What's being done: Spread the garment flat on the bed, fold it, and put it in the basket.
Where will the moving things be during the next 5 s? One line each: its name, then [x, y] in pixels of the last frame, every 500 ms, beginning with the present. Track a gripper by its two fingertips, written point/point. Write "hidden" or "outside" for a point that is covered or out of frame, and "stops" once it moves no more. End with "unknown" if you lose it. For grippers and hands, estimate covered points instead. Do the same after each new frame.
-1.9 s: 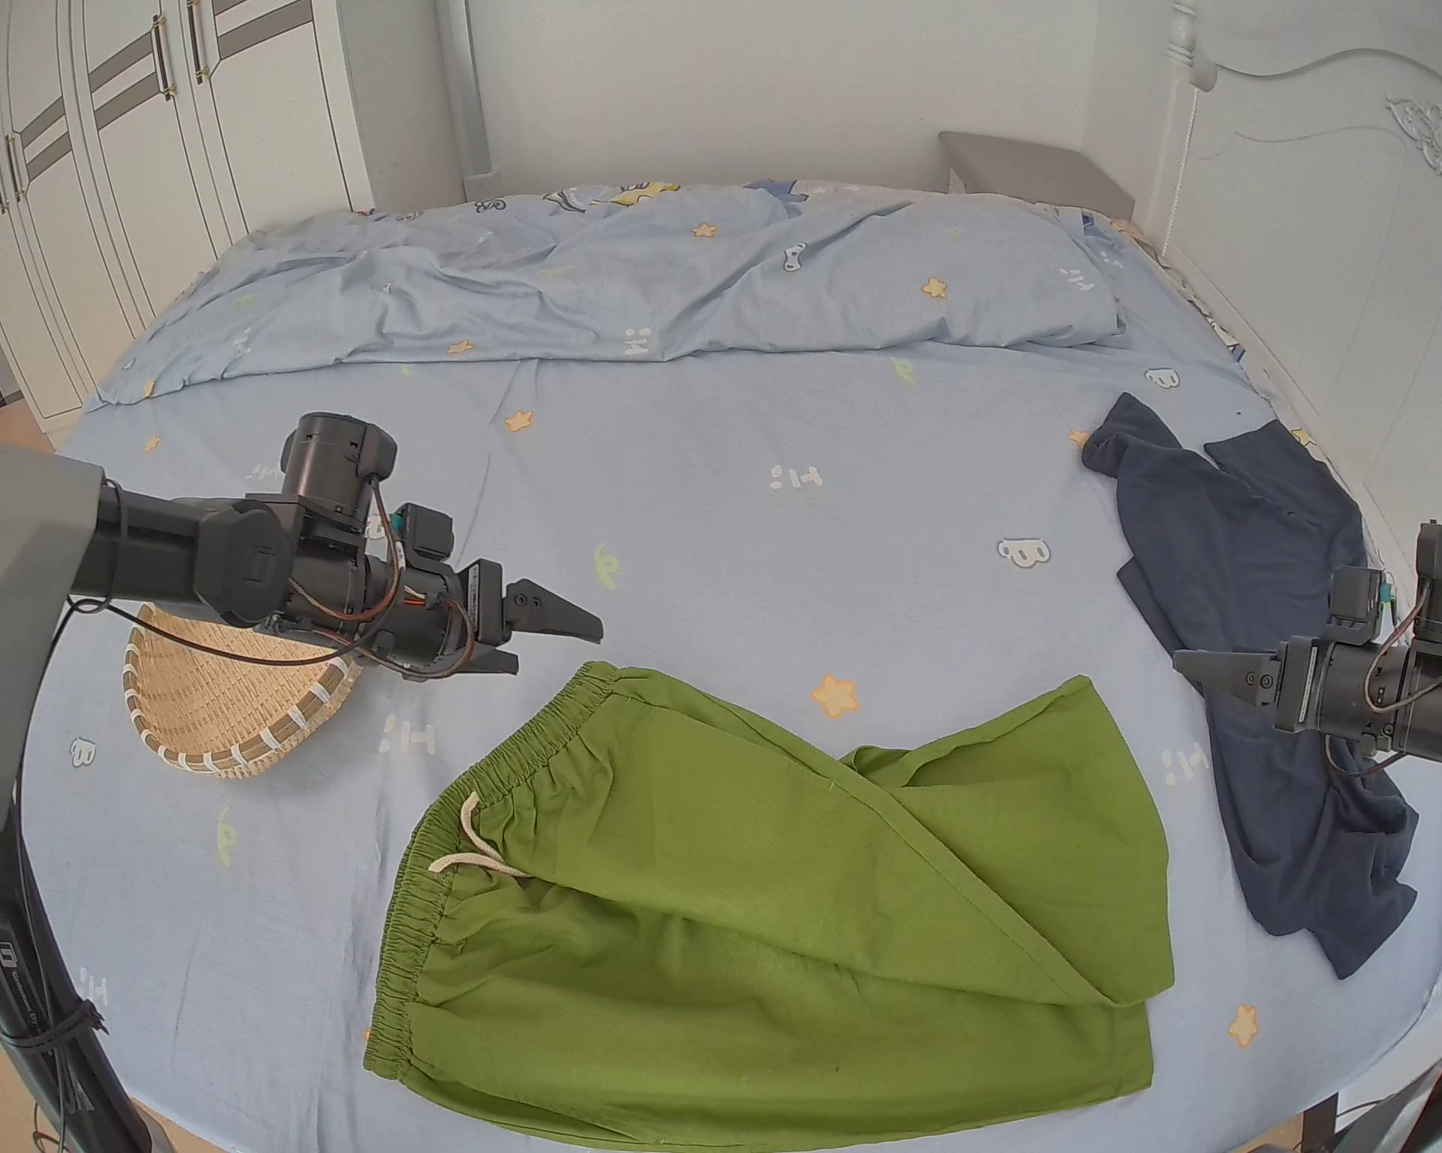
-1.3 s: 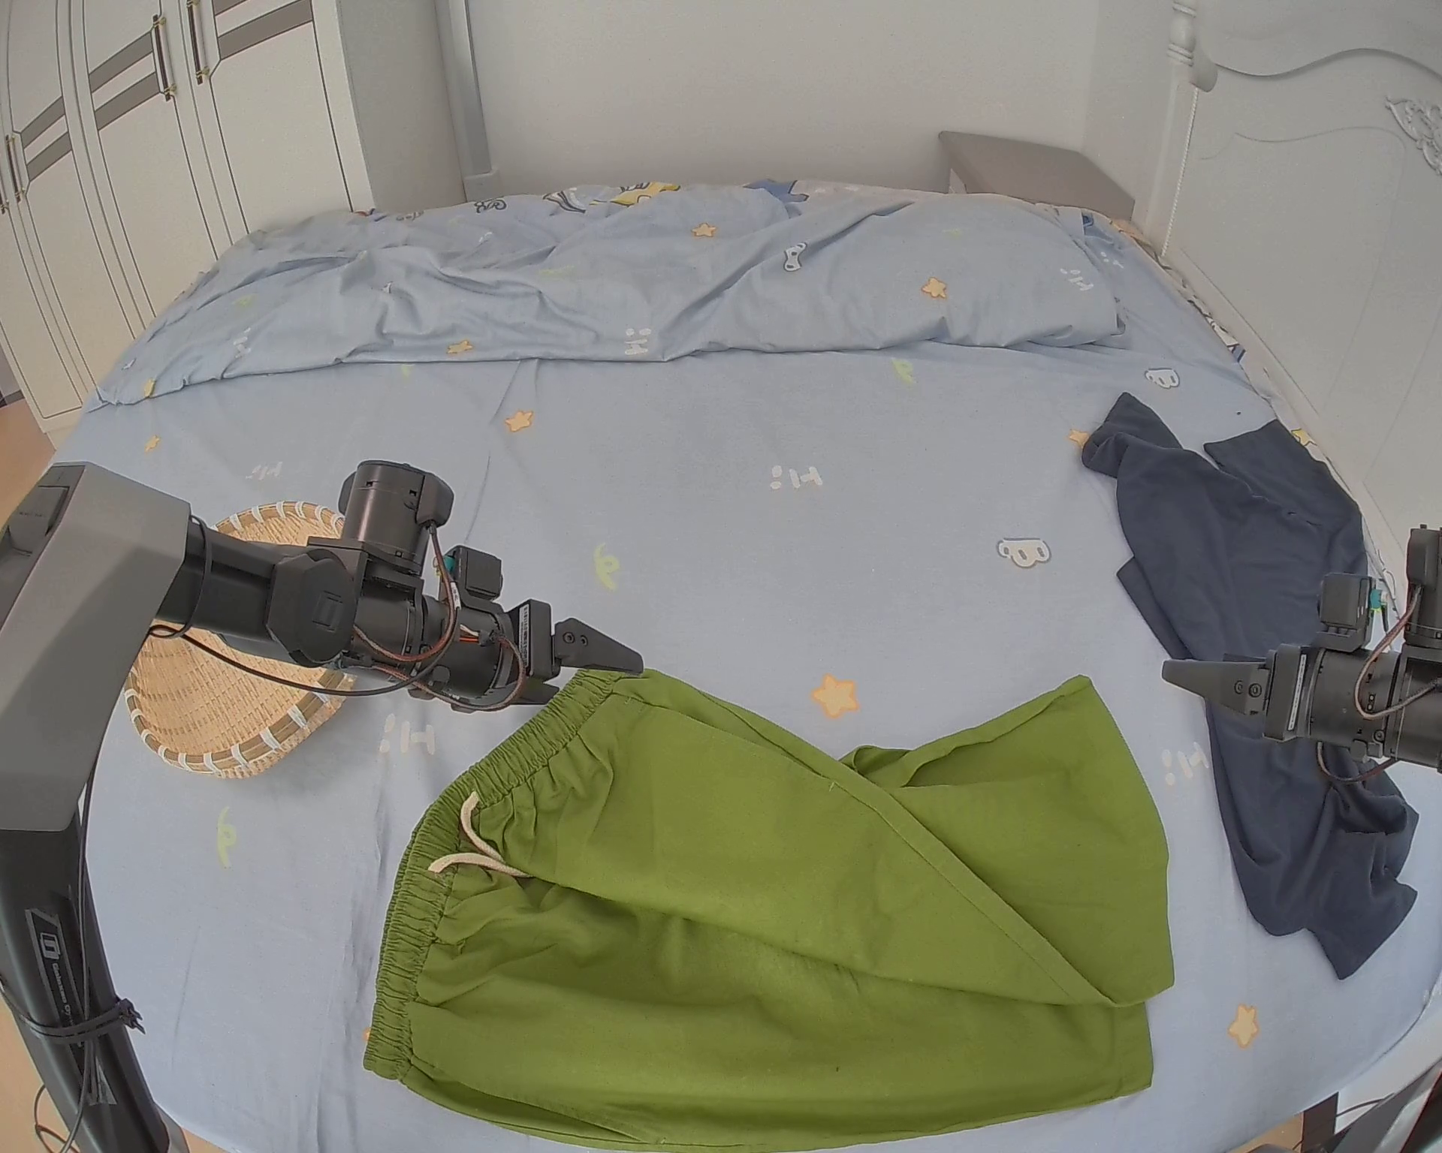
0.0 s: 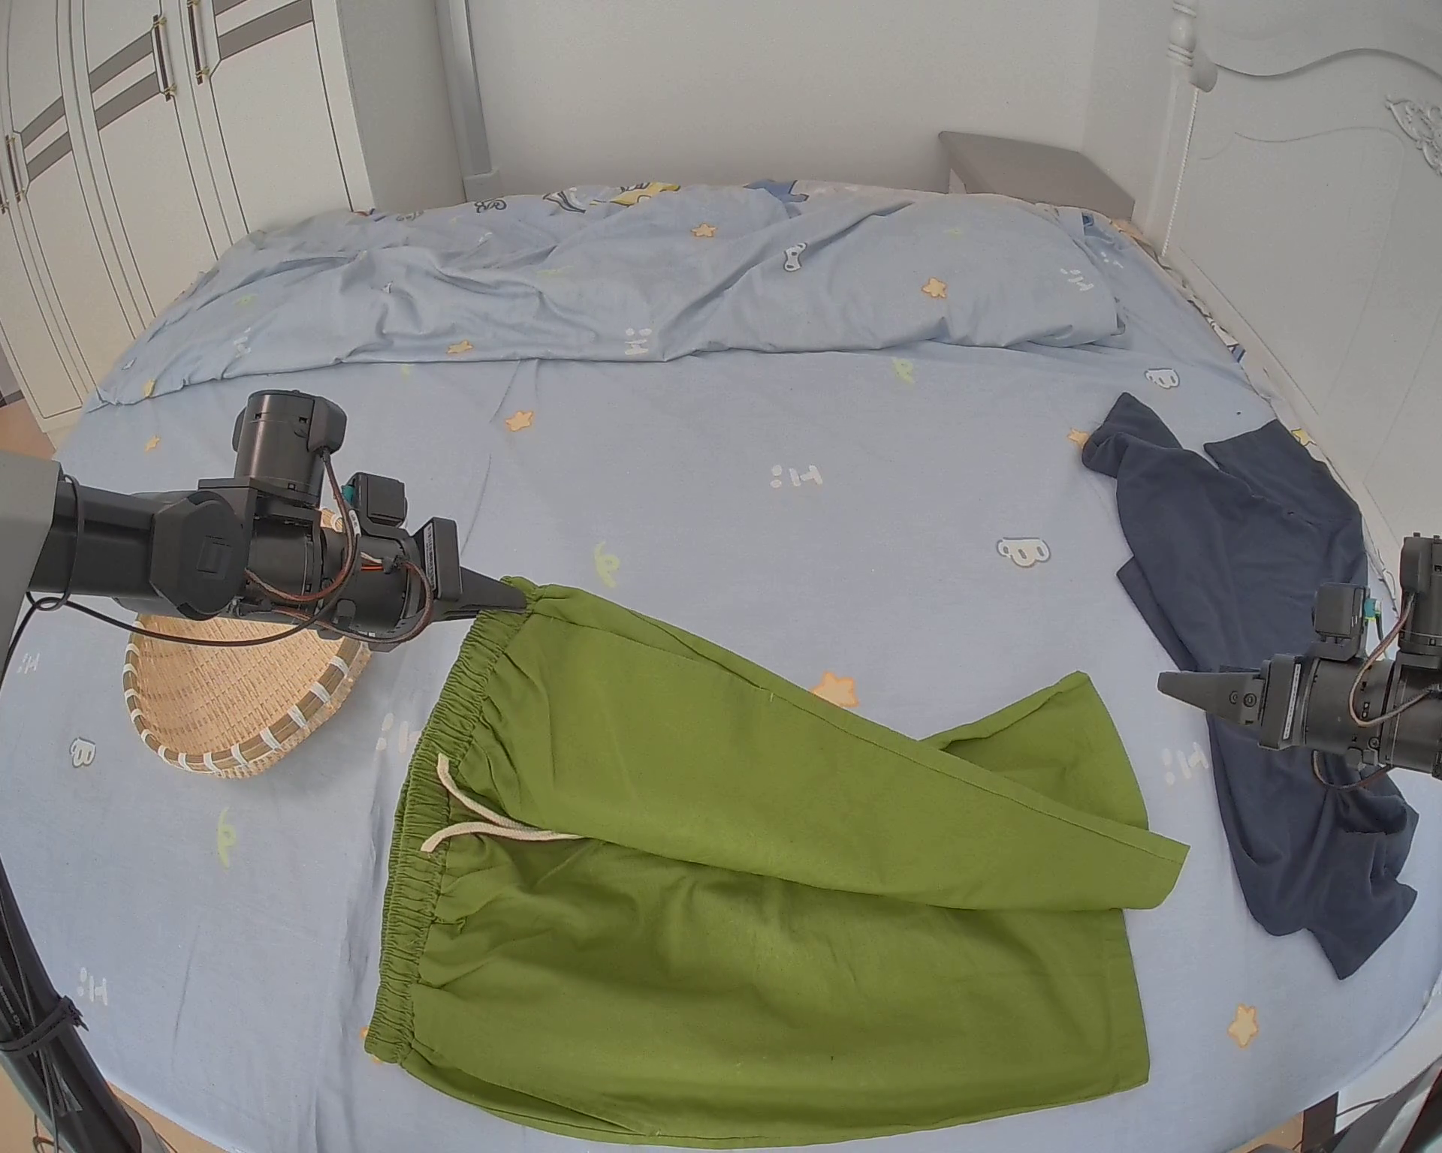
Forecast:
green shorts: [753, 887] [753, 887] [753, 887] [753, 886] [753, 884] [757, 880] [762, 869] [762, 847] [762, 824] [760, 803] [754, 788]
robot's left gripper: [506, 597]/[513, 593] [508, 596]/[515, 592] [507, 596]/[514, 592] [504, 595]/[511, 590] [505, 595]/[512, 591] [498, 595]/[505, 591] [488, 589]/[495, 585] [472, 575]/[479, 571] [432, 559]/[439, 554] [414, 543]/[420, 538] [406, 510]/[412, 507]
robot's right gripper: [1156, 684]/[1213, 678] [1156, 804]/[1210, 798] [1123, 863]/[1178, 847] [1106, 887]/[1156, 872] [1137, 864]/[1141, 863] [1169, 808]/[1173, 807] [1220, 749]/[1224, 746] [1224, 702]/[1228, 700] [1140, 555]/[1144, 555] [1065, 459]/[1070, 460] [1026, 459]/[1031, 459]

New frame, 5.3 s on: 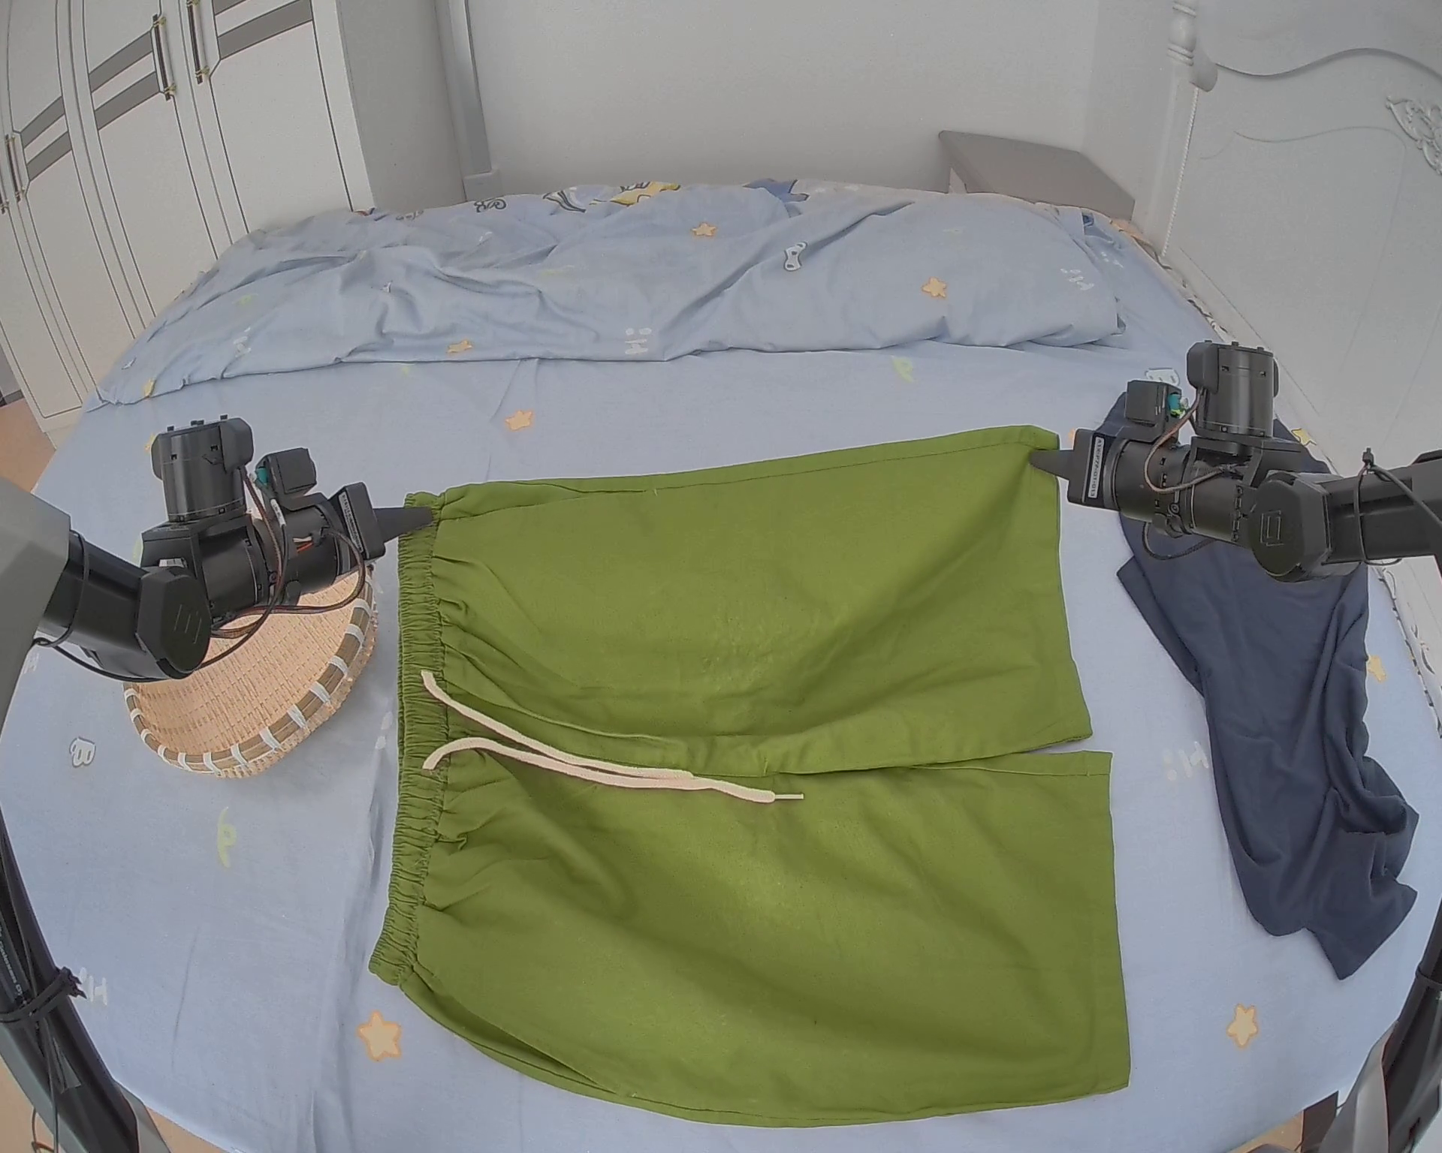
green shorts: [750, 779] [748, 781] [748, 791] [748, 801] [748, 811] stops
robot's left gripper: [413, 513]/[419, 510] [417, 519]/[423, 515] [420, 517]/[427, 514] [396, 521]/[460, 488] [399, 508]/[466, 462] [377, 774]/[445, 729] [354, 958]/[393, 918] [369, 968]/[411, 927] [381, 968]/[423, 928] [388, 941]/[412, 920] [393, 947]/[397, 944]
robot's right gripper: [1030, 462]/[1034, 463] [1025, 472]/[1030, 473] [1022, 483]/[1026, 483] [984, 484]/[1054, 494] [1021, 523]/[1095, 547] [1074, 714]/[1148, 732] [1090, 816]/[1158, 822] [1094, 817]/[1162, 822] [1097, 813]/[1164, 819] [1096, 816]/[1163, 822] [1092, 905]/[1159, 905]

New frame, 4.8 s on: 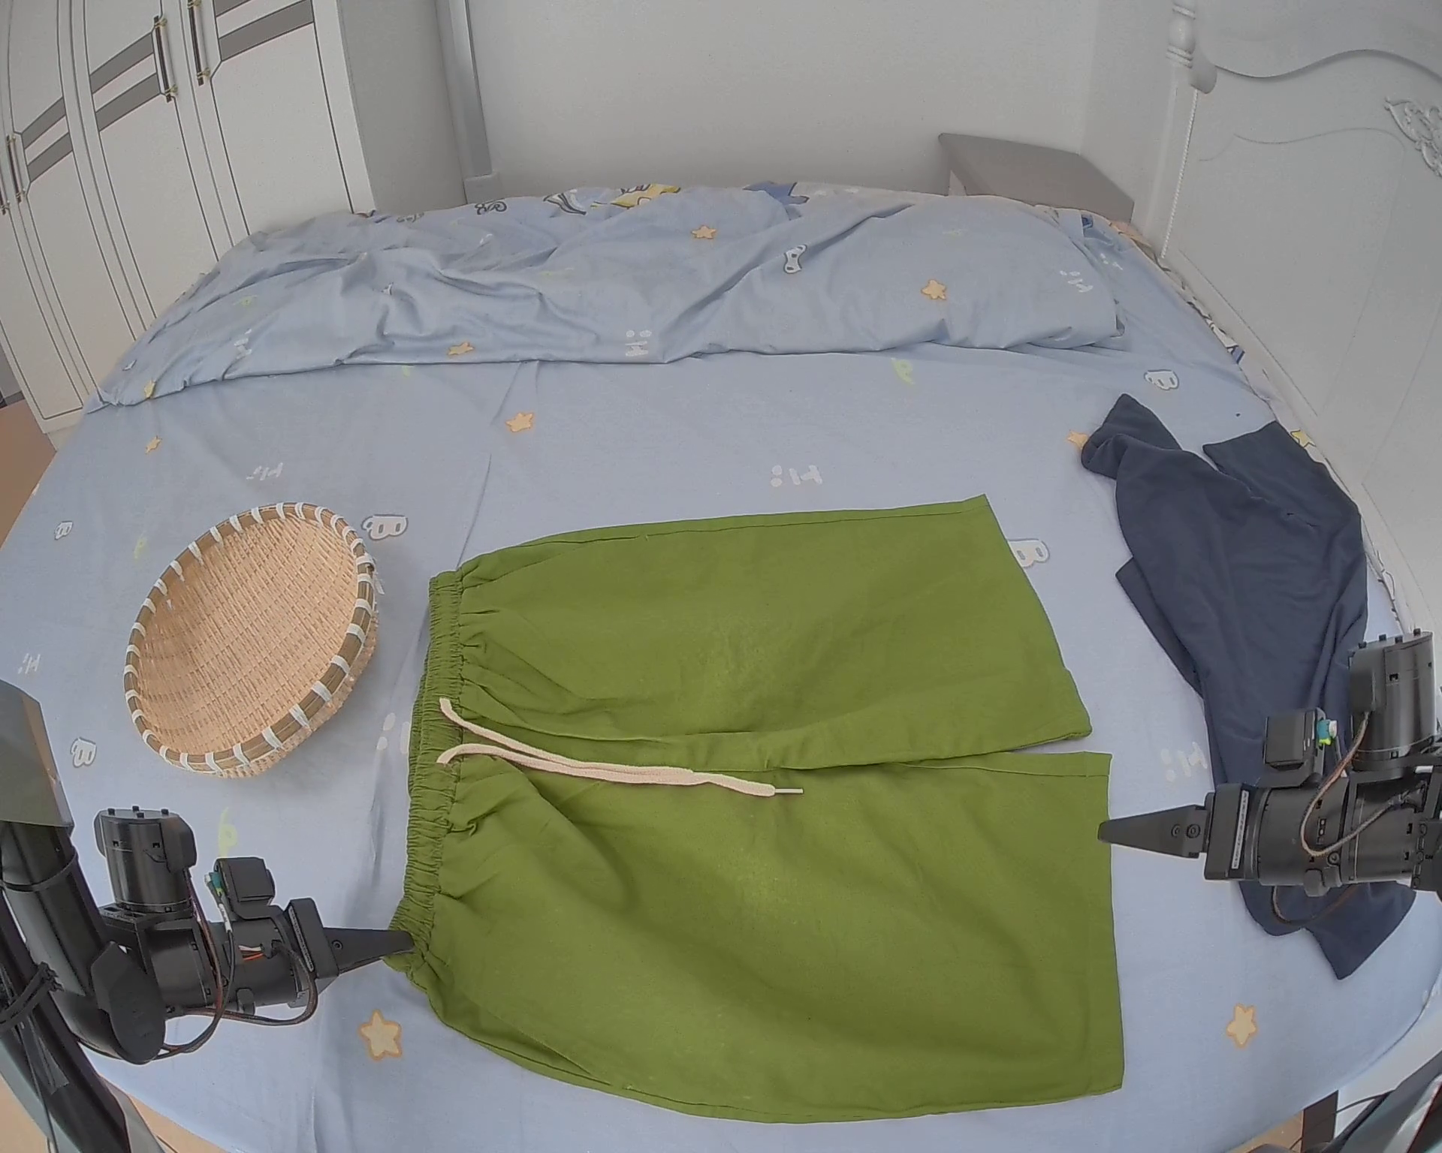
green shorts: [753, 811] [748, 816] [741, 820] [741, 820] [741, 820] [741, 817] [741, 806] [741, 795] [742, 768] [745, 717] [748, 667]
robot's left gripper: [397, 935]/[401, 932] [387, 986]/[392, 984] [364, 985]/[369, 984] [368, 990]/[373, 989] [367, 990]/[372, 989] [366, 990]/[371, 989] [368, 987]/[373, 985] [377, 957]/[382, 952] [328, 815]/[333, 806] [323, 689]/[328, 679] [347, 633]/[352, 623]
robot's right gripper: [1095, 833]/[1163, 838] [1082, 1009]/[1140, 1003] [1068, 1076]/[1125, 1070] [1044, 1100]/[1100, 1092] [1023, 1094]/[1080, 1084] [1050, 1100]/[1064, 1098] [1058, 1104]/[1064, 1103] [1079, 1038]/[1084, 1038] [1107, 871]/[1111, 873] [1119, 653]/[1123, 658] [1081, 540]/[1086, 546]

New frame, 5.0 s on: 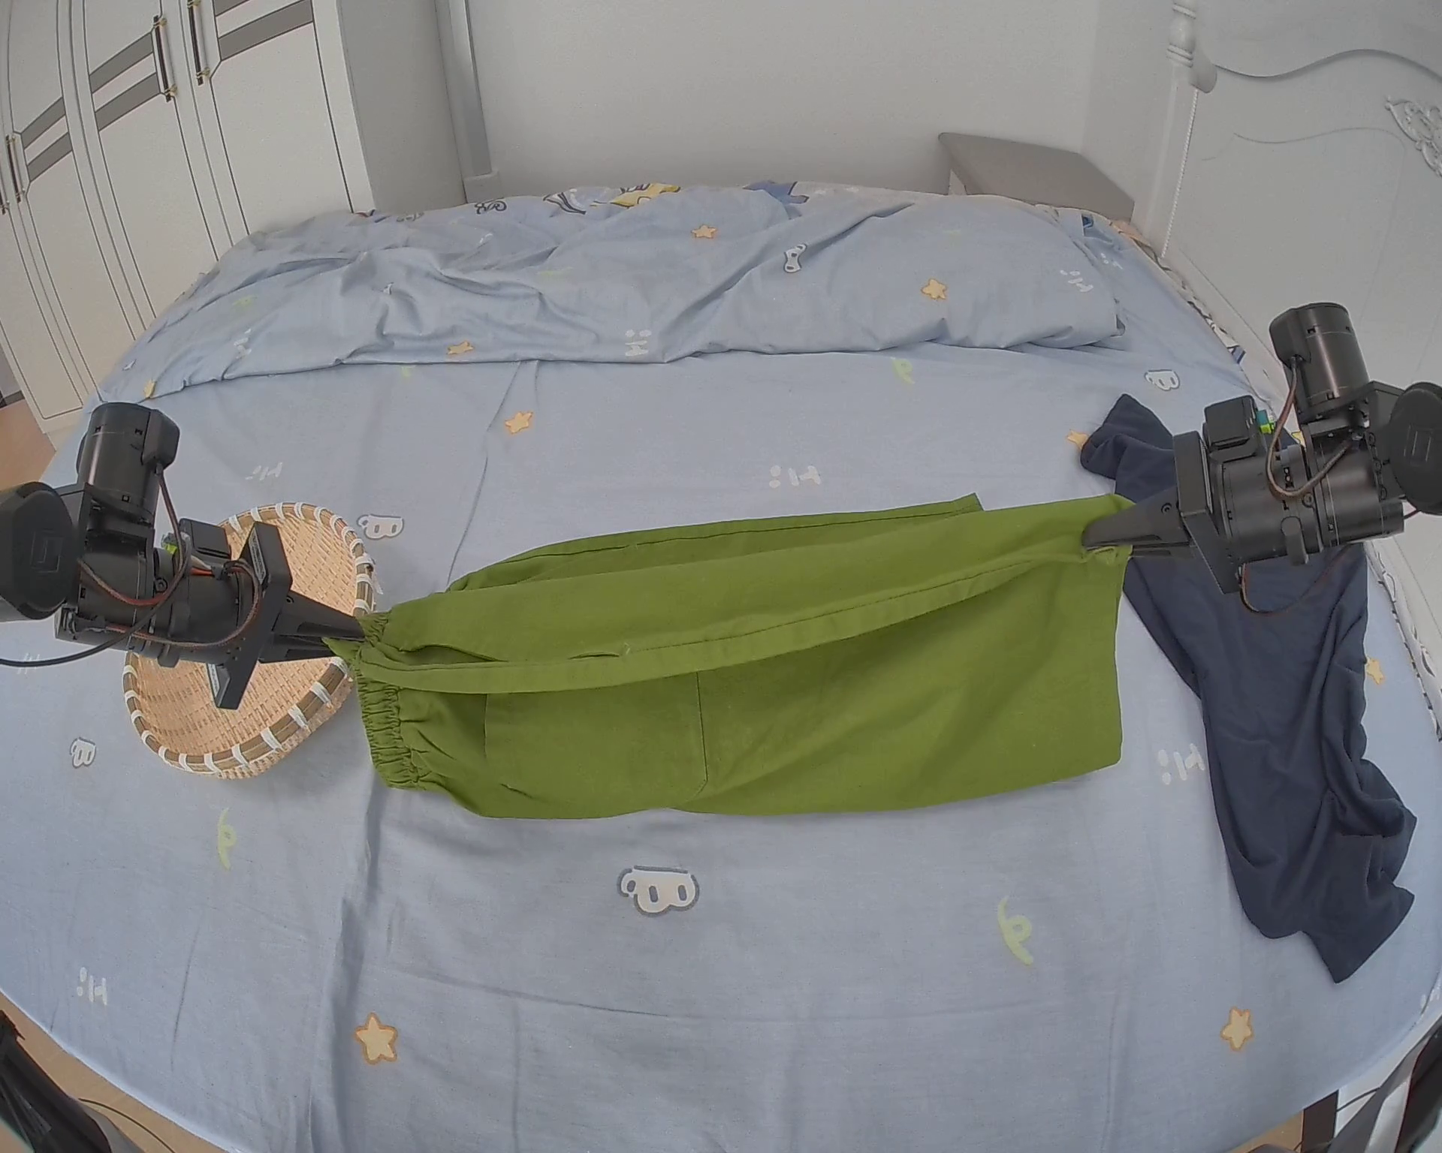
green shorts: [748, 667] [744, 646] [739, 626] [739, 626] [741, 623] [739, 627] [736, 636] stops
robot's left gripper: [347, 633]/[352, 623] [356, 571]/[361, 562] [363, 556]/[368, 547] [375, 556]/[380, 547] [386, 546]/[391, 538] [386, 568]/[407, 534] [386, 592]/[439, 509] [406, 631]/[464, 557] [415, 664]/[477, 603] [408, 668]/[473, 612] [404, 673]/[473, 627]
robot's right gripper: [1081, 540]/[1086, 546] [1052, 475]/[1058, 481] [1024, 465]/[1030, 471] [1011, 471]/[1016, 475] [1011, 473]/[1016, 477] [988, 479]/[1011, 495] [968, 491]/[1027, 533] [998, 581]/[1055, 621] [1024, 568]/[1079, 608] stops

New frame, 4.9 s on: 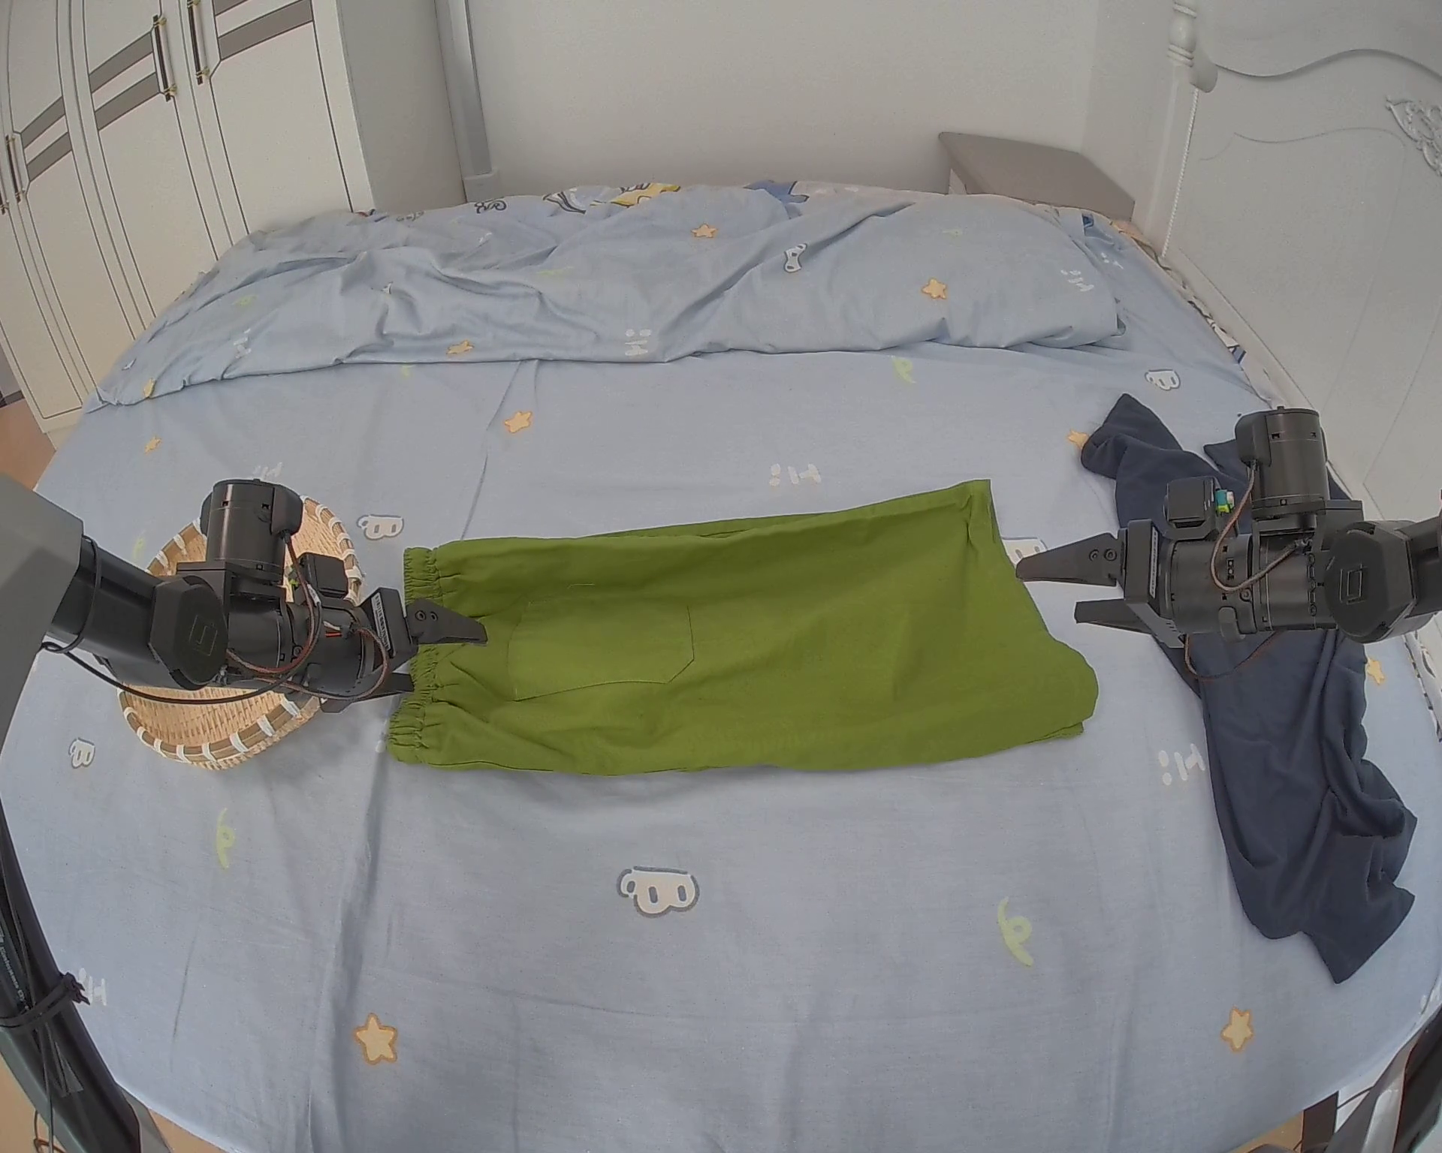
robot's left gripper: [406, 676]/[474, 629] [406, 678]/[476, 634] [406, 684]/[474, 639] [416, 682]/[482, 634] [441, 666]/[457, 653] [439, 655]/[449, 648] [437, 645]/[447, 638] stops
robot's right gripper: [1014, 574]/[1070, 613] [1014, 575]/[1070, 614] [1013, 575]/[1070, 614] [1014, 575]/[1070, 614] [1016, 574]/[1071, 613] [1018, 577]/[1077, 615] [996, 601]/[1060, 632] [989, 574]/[1048, 591] [959, 601]/[1016, 617] [955, 598]/[990, 614] [993, 590]/[998, 592]

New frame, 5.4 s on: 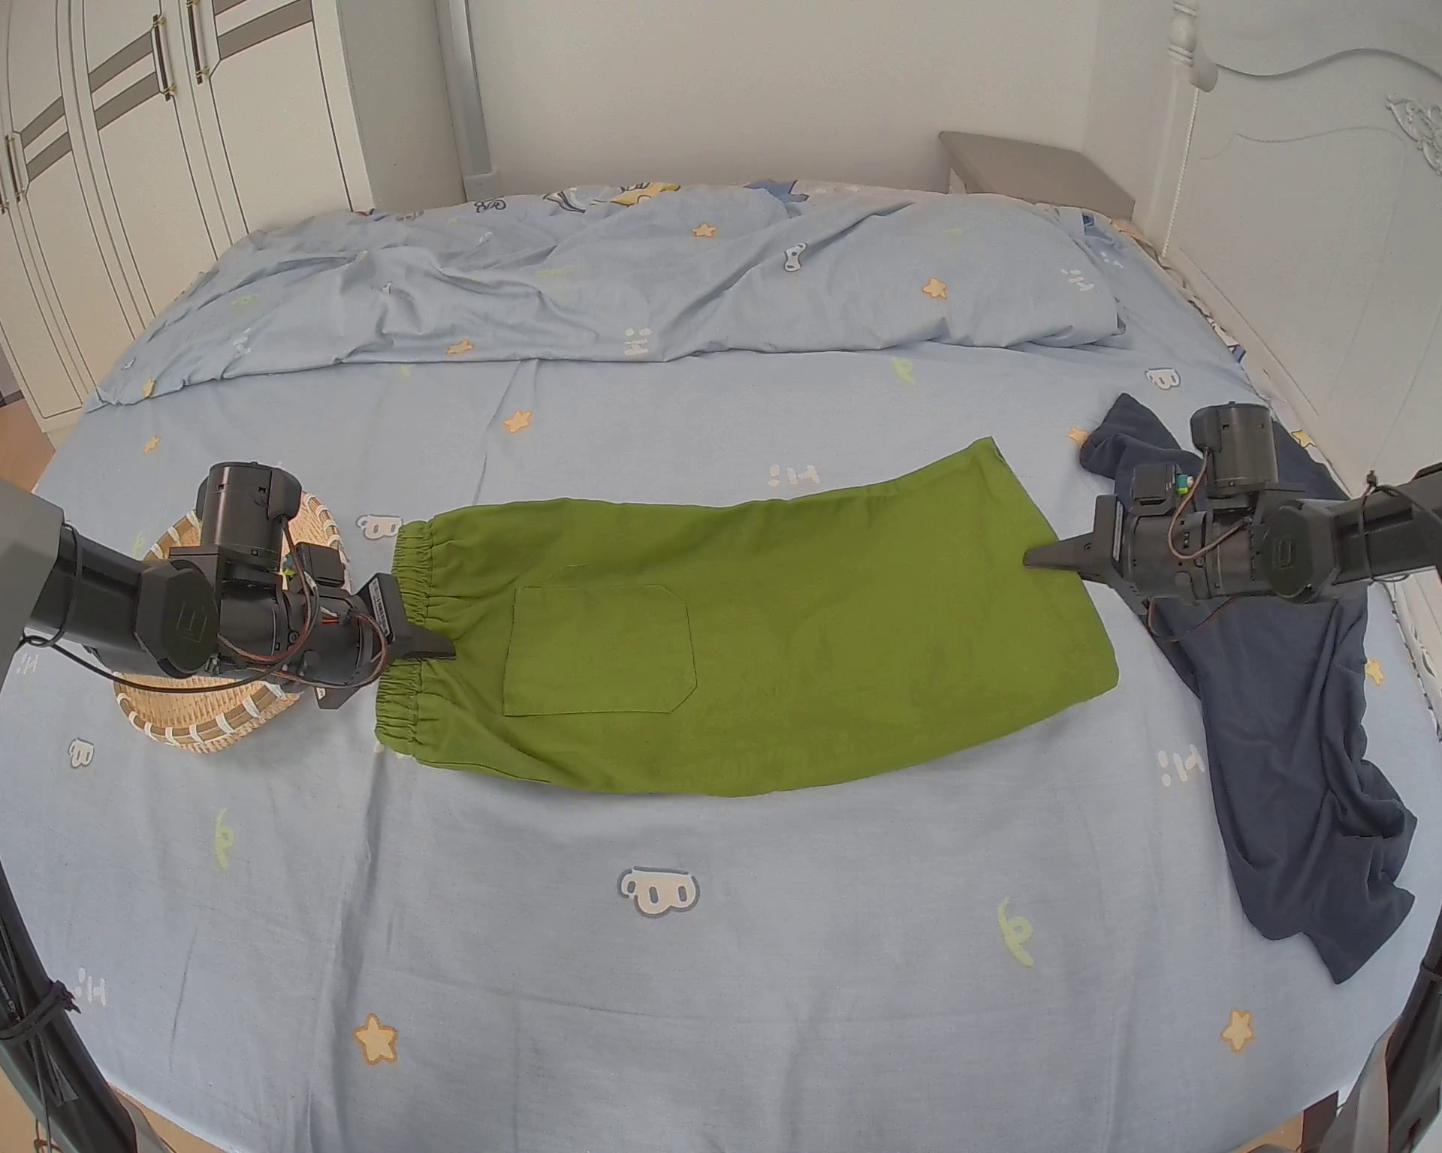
green shorts: [737, 633] [741, 748] [746, 864] [732, 931] [705, 956] [688, 952] [667, 949] [608, 921] [583, 910] [614, 910] [642, 908]
robot's left gripper: [432, 650]/[442, 642] [394, 692]/[405, 683] [358, 839]/[370, 831] [354, 927]/[365, 922] [330, 926]/[340, 921] [323, 927]/[333, 922] [303, 897]/[313, 891] [223, 835]/[234, 828] [220, 819]/[232, 813] [322, 792]/[339, 785] [496, 789]/[518, 782]
robot's right gripper: [1025, 560]/[1029, 564] [1096, 541]/[1100, 546] [1118, 751]/[1122, 755] [1086, 868]/[1089, 870] [1058, 911]/[1062, 913] [1032, 895]/[1051, 906] [1020, 813]/[1062, 840] [1060, 680]/[1103, 713] [1074, 646]/[1116, 683] stops

